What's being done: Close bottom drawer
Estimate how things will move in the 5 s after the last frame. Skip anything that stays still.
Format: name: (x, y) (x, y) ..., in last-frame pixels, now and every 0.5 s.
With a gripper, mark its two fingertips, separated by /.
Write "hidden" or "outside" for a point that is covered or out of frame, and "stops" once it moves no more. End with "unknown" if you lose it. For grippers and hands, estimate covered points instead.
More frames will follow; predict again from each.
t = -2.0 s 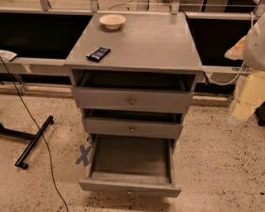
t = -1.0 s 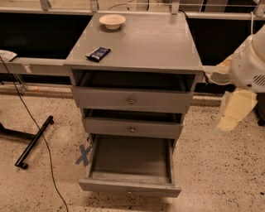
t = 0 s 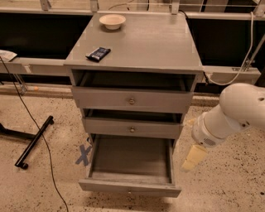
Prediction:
robot gripper: (185, 122)/(184, 170) (186, 124)/(184, 170) (182, 132)/(181, 171) (177, 142)/(176, 177) (171, 152)/(171, 184) (164, 160)/(164, 192) (160, 165)/(160, 195) (159, 173)/(160, 200) (158, 187)/(160, 206) (156, 196)/(158, 209) (152, 197)/(153, 205)

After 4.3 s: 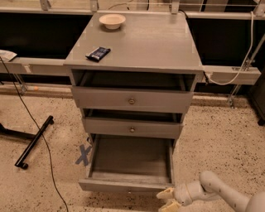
gray wooden drawer with knob: (131, 164) (131, 164) (131, 164) (131, 164) (131, 161) (131, 159) (131, 156) (132, 153) (132, 149) stops
robot gripper: (157, 196)/(159, 210) (153, 196)/(155, 207) (149, 197)/(150, 202) (146, 196)/(147, 198) (147, 195)/(147, 197) (142, 193)/(142, 195) (136, 188)/(136, 190) (131, 181)/(132, 183) (129, 175)/(129, 176) (130, 173)/(130, 175) (133, 173)/(133, 175)

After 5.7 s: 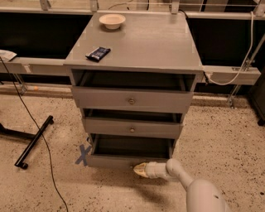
robot gripper: (134, 168)/(135, 170) (134, 164)/(134, 166) (134, 160)/(134, 161) (134, 160)/(134, 161) (134, 160)/(134, 161) (134, 160)/(134, 161) (134, 160)/(134, 161) (134, 160)/(134, 161) (134, 160)/(134, 161) (134, 159)/(134, 162) (133, 158)/(132, 165)

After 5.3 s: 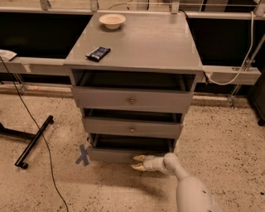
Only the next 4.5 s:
robot gripper: (133, 158)/(131, 166) (140, 157)/(139, 162) (144, 157)/(144, 159) (142, 155)/(142, 157) (140, 153)/(140, 155) (137, 151)/(137, 152) stops

